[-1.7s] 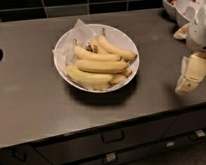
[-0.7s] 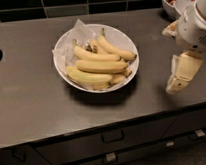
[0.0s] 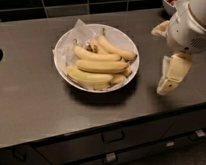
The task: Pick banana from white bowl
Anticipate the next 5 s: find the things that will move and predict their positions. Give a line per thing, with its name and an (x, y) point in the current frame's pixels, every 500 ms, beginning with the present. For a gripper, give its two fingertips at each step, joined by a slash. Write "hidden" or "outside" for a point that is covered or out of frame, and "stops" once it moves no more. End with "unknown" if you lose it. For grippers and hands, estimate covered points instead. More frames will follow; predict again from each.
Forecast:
robot gripper: (152, 33)/(158, 93) (141, 42)/(146, 88) (131, 47)/(135, 83) (122, 48)/(126, 79) (117, 46)/(121, 77) (117, 49)/(119, 74) (116, 52)/(117, 74) (116, 56)/(116, 76) (116, 58)/(116, 75) stops

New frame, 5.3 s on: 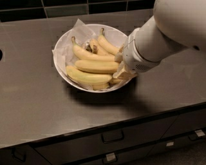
straight yellow banana: (101, 66) (101, 66) (101, 66) (101, 66) (101, 66) (101, 66) (101, 66) (99, 64) (99, 60) (100, 64) (100, 64)
robot gripper: (115, 60)/(114, 77) (115, 60)/(114, 77) (115, 60)/(114, 77) (115, 59)/(113, 76) (114, 59)/(112, 77) (114, 59)/(112, 76) (114, 59)/(112, 75) (111, 55)/(109, 71) (110, 50)/(109, 64) (109, 41)/(110, 46) (108, 38)/(109, 44)

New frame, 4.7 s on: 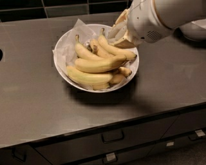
robot gripper: (108, 38)/(109, 44) (108, 38)/(109, 44) (107, 38)/(108, 44) (111, 16)/(109, 65) (112, 9)/(109, 68) (110, 17)/(109, 62) (112, 35)/(112, 56) (113, 45)/(114, 57) (113, 43)/(113, 65) (112, 43)/(112, 67) (111, 46)/(111, 69)

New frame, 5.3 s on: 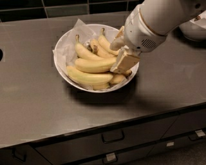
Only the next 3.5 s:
straight yellow banana: (100, 64) (100, 64) (100, 65) (100, 65) (101, 62) (101, 56) (100, 48) (100, 39)
curved yellow banana with stem: (96, 56) (96, 56) (96, 56) (96, 57) (97, 56) (98, 55) (100, 53) (99, 58)
robot gripper: (110, 48)/(111, 71) (108, 51)/(110, 73) (107, 54)/(109, 73) (107, 57)/(108, 72) (106, 53)/(107, 68) (105, 46)/(106, 62) (104, 37)/(105, 54) (99, 30)/(101, 48)

